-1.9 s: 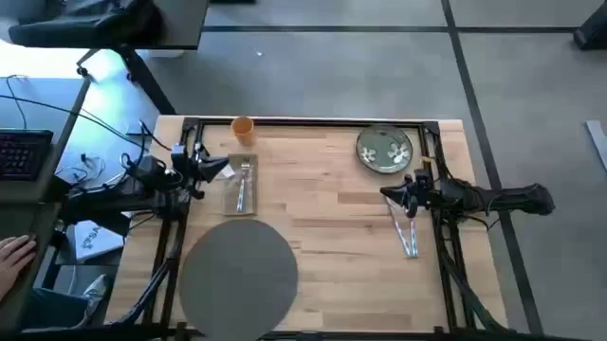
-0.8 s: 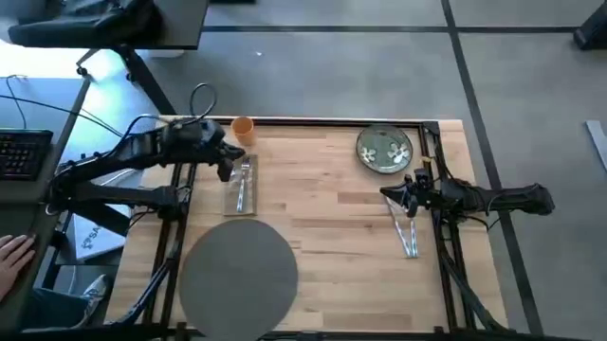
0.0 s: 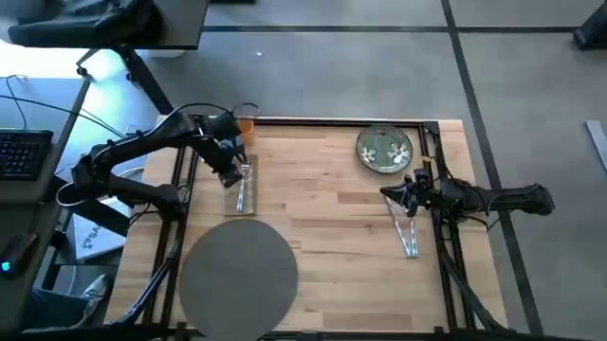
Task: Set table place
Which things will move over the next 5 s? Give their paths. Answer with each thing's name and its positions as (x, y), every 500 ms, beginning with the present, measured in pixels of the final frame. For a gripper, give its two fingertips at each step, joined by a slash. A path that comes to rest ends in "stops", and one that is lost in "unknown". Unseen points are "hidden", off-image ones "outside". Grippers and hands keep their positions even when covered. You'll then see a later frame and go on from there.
round gray placemat: (238, 279) (238, 279) (238, 279) (238, 279) (238, 279) (238, 279) (238, 279) (238, 279) (238, 279) (238, 279) (248, 270)
left gripper: (245, 164)/(248, 162) (243, 210)/(247, 208) (243, 239)/(247, 237) (236, 272)/(240, 272) (246, 277)/(249, 276) (258, 267)/(261, 266) (259, 260)/(262, 258) (241, 271)/(245, 269) (235, 286)/(239, 284) (239, 297)/(243, 296) (254, 292)/(258, 291)

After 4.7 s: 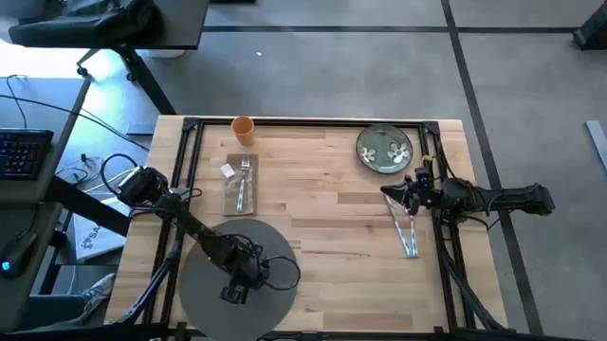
round gray placemat: (238, 279) (255, 264) (272, 249) (275, 246) (275, 246) (283, 244) (302, 240) (310, 224) (311, 218) stops
folded gray napkin with white tag: (241, 185) (242, 178) (243, 171) stops
silver fork: (243, 184) (244, 176) (245, 169) stops
left gripper: (241, 303)/(245, 302) (263, 284)/(267, 283) (286, 265)/(290, 264) (278, 264)/(281, 263) (267, 263)/(269, 262) (273, 261)/(276, 261) (290, 254)/(293, 254) (302, 235)/(306, 235) (306, 230)/(310, 230) (312, 225)/(315, 224) (288, 186)/(292, 185)

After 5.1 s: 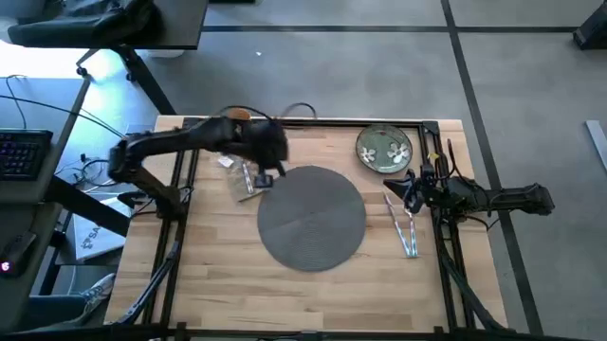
folded gray napkin with white tag: (243, 170) (243, 170) (243, 170) (243, 170) (243, 170) (243, 170) (243, 170) (243, 170) (244, 170) (243, 182) (239, 197)
silver fork: (245, 168) (245, 168) (245, 168) (245, 168) (245, 168) (245, 168) (245, 168) (245, 168) (246, 168) (245, 179) (241, 194)
left gripper: (282, 176)/(285, 175) (261, 179)/(265, 177) (253, 180)/(257, 178) (251, 176)/(255, 174) (246, 168)/(252, 165) (242, 168)/(251, 162) (243, 176)/(251, 171) (248, 176)/(254, 172) (252, 176)/(257, 173) (252, 189)/(257, 187) (250, 206)/(254, 205)
right gripper: (383, 183)/(383, 181) (391, 173)/(391, 171) (396, 146)/(397, 143) (384, 118)/(385, 116) (369, 106)/(370, 103) (372, 102)/(374, 98) (378, 96)/(380, 91) (379, 95)/(382, 90) stops

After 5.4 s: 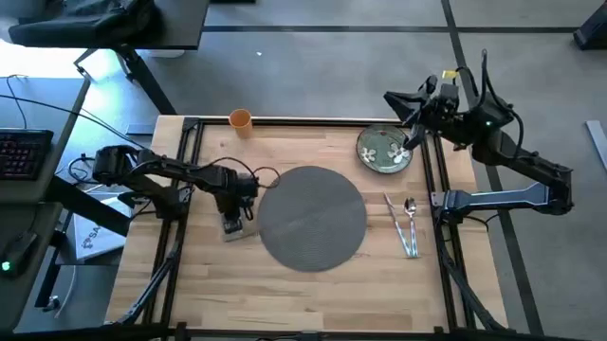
folded gray napkin with white tag: (236, 208) (226, 221) (221, 229) (225, 225) stops
silver fork: (238, 206) (227, 218) (223, 226) (226, 223) stops
left gripper: (248, 220)/(252, 219) (236, 239)/(240, 239) (227, 254)/(231, 254) (232, 247)/(236, 247) (236, 240)/(241, 240) (231, 240)/(243, 238) (233, 200)/(246, 197) (236, 185)/(248, 181) (242, 186)/(254, 183) (249, 189)/(263, 187) (247, 193)/(260, 191)

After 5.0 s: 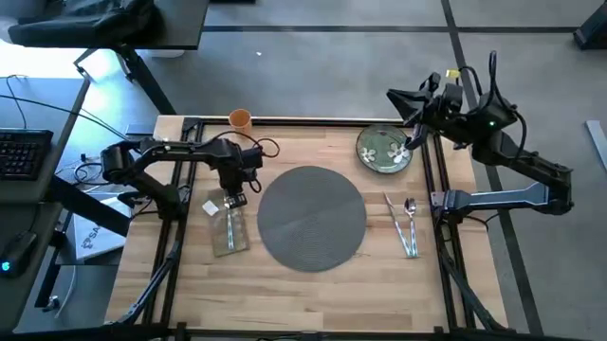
left gripper: (247, 193)/(260, 191) (247, 188)/(260, 184) (245, 188)/(257, 185) (251, 187)/(257, 185) (255, 186)/(259, 184) (255, 185)/(260, 184) (257, 185)/(261, 184) (260, 184)/(264, 183) (261, 183)/(267, 182) (258, 183)/(269, 180) (267, 159)/(281, 156)

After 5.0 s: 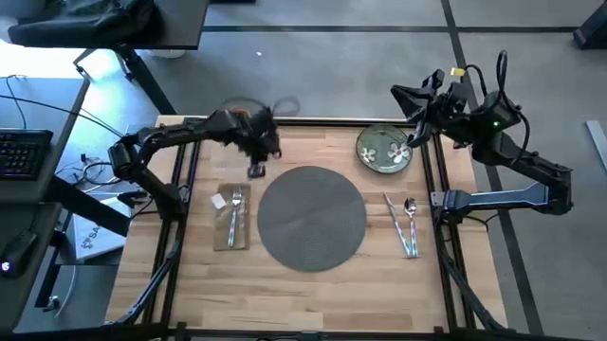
left gripper: (267, 159)/(281, 156) (261, 80)/(270, 73) (245, 102)/(257, 99) (248, 103)/(259, 100) (245, 110)/(256, 106) (242, 113)/(253, 108) (238, 117)/(251, 113) (239, 118)/(252, 114) (240, 120)/(252, 115) (239, 123)/(249, 119) (239, 128)/(248, 124)
right gripper: (391, 90)/(394, 85) (378, 100)/(381, 96) (377, 99)/(383, 91) (378, 99)/(387, 90) (376, 93)/(386, 85) (345, 106)/(351, 96) (357, 81)/(363, 69) (358, 78)/(365, 67) (359, 78)/(366, 66) (368, 75)/(375, 63) (371, 72)/(379, 61)

